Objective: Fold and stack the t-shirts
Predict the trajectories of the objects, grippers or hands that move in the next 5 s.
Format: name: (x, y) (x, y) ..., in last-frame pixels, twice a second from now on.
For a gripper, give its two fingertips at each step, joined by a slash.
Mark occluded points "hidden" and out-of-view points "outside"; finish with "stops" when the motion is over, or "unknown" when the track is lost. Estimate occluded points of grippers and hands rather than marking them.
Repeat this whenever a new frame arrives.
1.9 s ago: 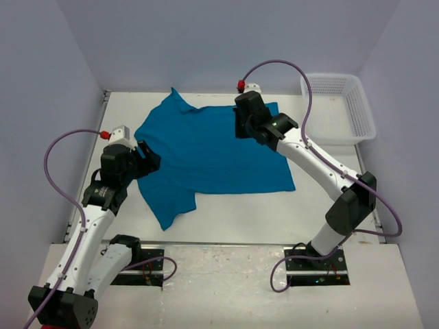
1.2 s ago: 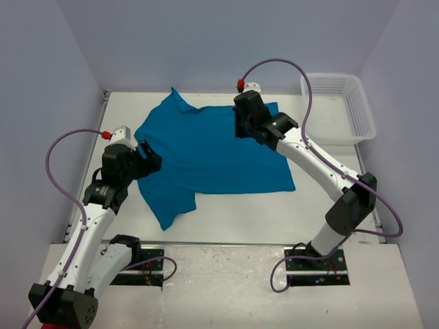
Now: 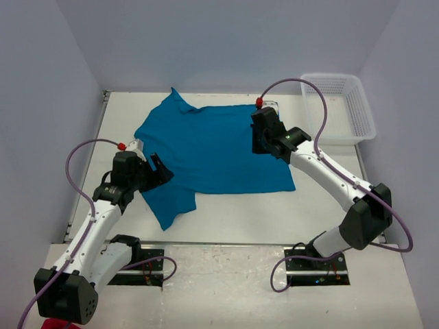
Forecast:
robot's left gripper: (157, 180)/(172, 174) (159, 184)/(174, 177) (159, 187)/(173, 180) (157, 185)/(172, 178) (157, 183)/(172, 177) (155, 184)/(171, 177) (151, 199)/(167, 191) (153, 206)/(166, 200) (155, 225)/(165, 222) (155, 226)/(167, 223) (162, 224)/(168, 223)
robot's right gripper: (256, 146)/(256, 146) (257, 164)/(272, 166) (266, 180)/(275, 183) (283, 180)/(291, 186) (288, 186)/(294, 191) (289, 190)/(289, 190) (290, 181)/(290, 181) (285, 176)/(285, 176) stops

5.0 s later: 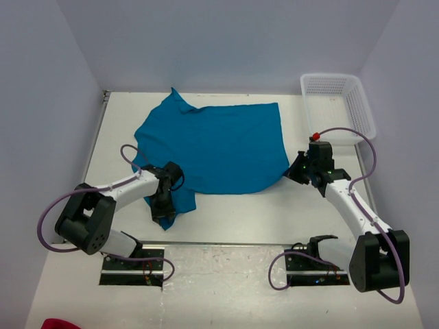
robot's left gripper: (161, 224)/(168, 223) (166, 228)/(174, 226) (172, 227)/(174, 227) (178, 224)/(178, 224) (172, 208)/(172, 208) (165, 206)/(165, 206) (162, 201)/(162, 201) stops

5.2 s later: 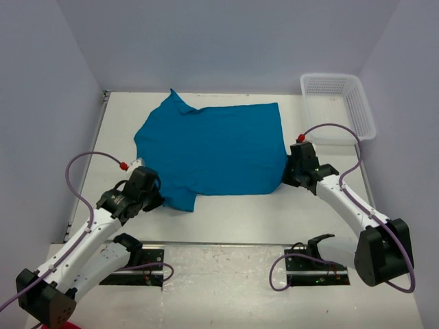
teal t-shirt: (207, 151) (207, 149) (208, 146) (209, 141) (210, 138) stops
robot's left gripper: (162, 199)/(162, 199) (160, 186)/(160, 186) (152, 173)/(152, 173) (153, 157)/(153, 157) (155, 143)/(155, 143) (154, 140)/(154, 140) (154, 136)/(154, 136) (153, 135)/(153, 135) (156, 137)/(156, 137) (149, 130)/(159, 126) (172, 132)/(172, 132)
robot's right gripper: (283, 179)/(283, 179) (284, 172)/(284, 172) (287, 161)/(287, 161) (295, 162)/(295, 162) (293, 153)/(293, 153) (290, 147)/(290, 147) (286, 145)/(286, 145) (284, 141)/(284, 141) (282, 142)/(282, 142) (276, 129)/(283, 130) (264, 135)/(274, 135)

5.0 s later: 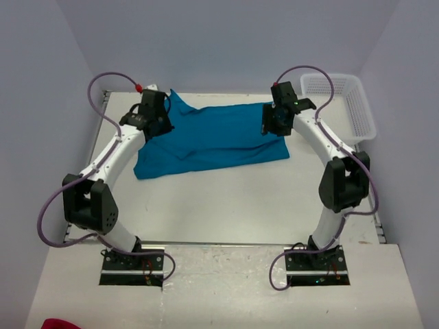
robot's left gripper: (167, 129)/(168, 128) (181, 158)/(187, 157) (180, 157)/(186, 156) (178, 156)/(179, 156) (177, 158)/(183, 157) (181, 156)/(181, 156) (184, 130)/(184, 130) (169, 129)/(189, 126) (194, 145)/(194, 145) (219, 156)/(219, 156) (215, 157)/(215, 157)
robot's right gripper: (265, 133)/(277, 134) (272, 142)/(272, 142) (270, 141)/(271, 141) (271, 141)/(271, 141) (270, 142)/(270, 142) (269, 144)/(269, 144) (267, 143)/(267, 143) (267, 134)/(271, 134) (278, 136)/(278, 136) (278, 144)/(278, 144) (278, 151)/(278, 151)

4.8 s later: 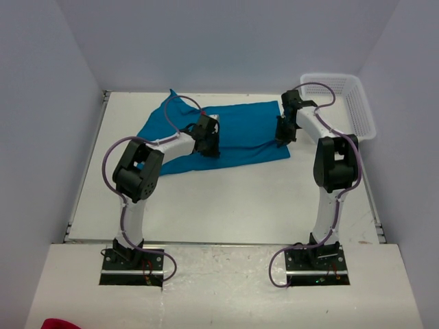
teal t-shirt: (210, 136) (203, 143) (199, 153) (197, 157) (196, 159) (194, 161) stops
robot's left gripper: (219, 156)/(219, 156) (209, 165)/(209, 165) (194, 177)/(194, 177) (229, 180)/(229, 180) (251, 196)/(251, 196) (246, 203)/(246, 203) (245, 207)/(245, 207) (246, 207)/(246, 207) (246, 207)/(246, 207) (244, 209)/(244, 209) (247, 207)/(247, 207)
robot's right gripper: (278, 146)/(278, 146) (279, 148)/(279, 148) (269, 156)/(271, 156) (273, 169)/(273, 169) (277, 166)/(277, 166) (268, 171)/(274, 171) (267, 188)/(269, 188) (265, 194)/(268, 194) (263, 196)/(264, 196) (257, 184)/(259, 184) (268, 181)/(270, 181)

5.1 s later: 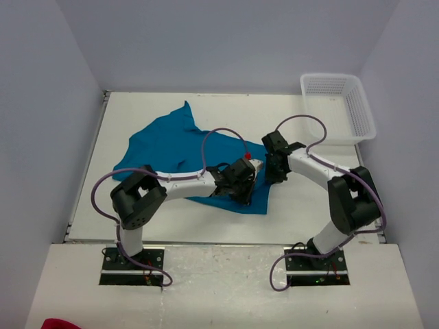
robot's left gripper: (250, 204)/(250, 204) (249, 200)/(249, 200) (236, 183)/(236, 183) (238, 182)/(238, 182) (237, 171)/(237, 171) (232, 168)/(232, 168) (224, 162)/(224, 162) (216, 157)/(216, 157) (213, 154)/(213, 154) (209, 162)/(209, 162) (209, 162)/(209, 162)
robot's right gripper: (269, 182)/(271, 183) (268, 188)/(268, 188) (257, 204)/(257, 204) (256, 210)/(256, 210) (256, 213)/(256, 213) (258, 197)/(273, 198) (266, 194)/(269, 194) (260, 193)/(260, 193) (259, 187)/(259, 187) (263, 182)/(263, 182) (247, 184)/(247, 184)

